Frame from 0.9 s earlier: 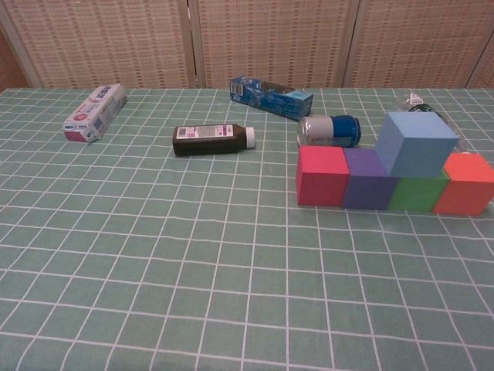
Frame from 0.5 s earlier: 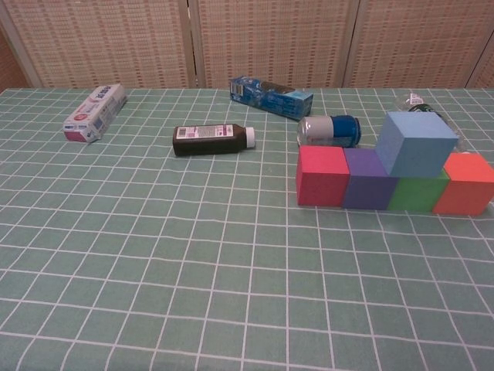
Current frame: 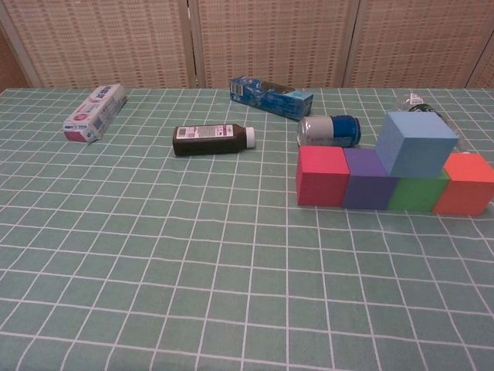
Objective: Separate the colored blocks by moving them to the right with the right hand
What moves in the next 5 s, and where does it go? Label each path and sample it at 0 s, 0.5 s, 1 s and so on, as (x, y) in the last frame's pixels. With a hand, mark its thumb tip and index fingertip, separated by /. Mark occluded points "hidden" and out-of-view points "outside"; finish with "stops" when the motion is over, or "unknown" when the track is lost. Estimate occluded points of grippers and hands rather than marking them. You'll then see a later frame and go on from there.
light blue cube: (415, 145) (415, 144) (422, 136) (467, 177) (492, 237) (492, 231) (488, 253) (479, 276) (479, 276) (479, 276) (482, 280)
orange cube: (462, 183) (462, 183) (466, 186) (468, 188) (468, 188) (468, 188) (468, 188) (468, 188) (468, 188) (472, 190) (479, 185)
right robot hand: outside (398, 162)/(377, 84) (400, 150)/(392, 99) (457, 179)/(449, 157) (492, 236)/(469, 195) (492, 224)/(467, 159) (492, 209)/(467, 141) (492, 195)/(478, 122) (490, 189)/(484, 112) (479, 204)/(456, 130) (490, 202)/(468, 140)

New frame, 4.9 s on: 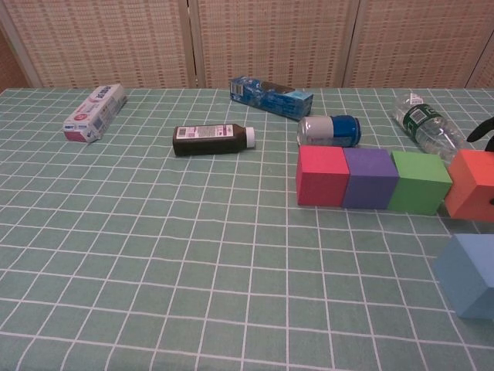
light blue cube: (479, 276) (492, 291) stops
green cube: (418, 182) (418, 182) (418, 182) (418, 182) (418, 182) (418, 183) (446, 178) hidden hidden hidden hidden
right robot hand: (490, 202)/(468, 140) outside outside outside outside (427, 208)/(406, 137) (453, 188)/(442, 140) outside (492, 201)/(492, 124) (450, 203)/(436, 127) (399, 197)/(381, 140)

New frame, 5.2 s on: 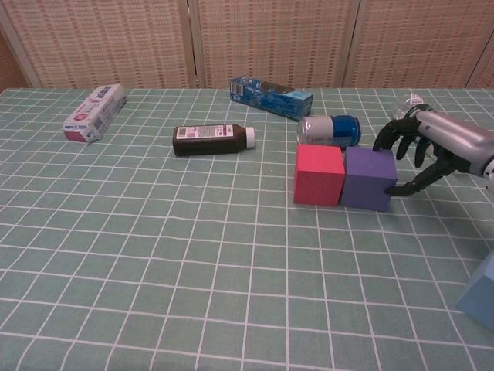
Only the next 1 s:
purple cube: (368, 179) (402, 172) (450, 204)
right robot hand: (387, 191)/(375, 149) (422, 185)/(409, 141) (475, 214)/(452, 170)

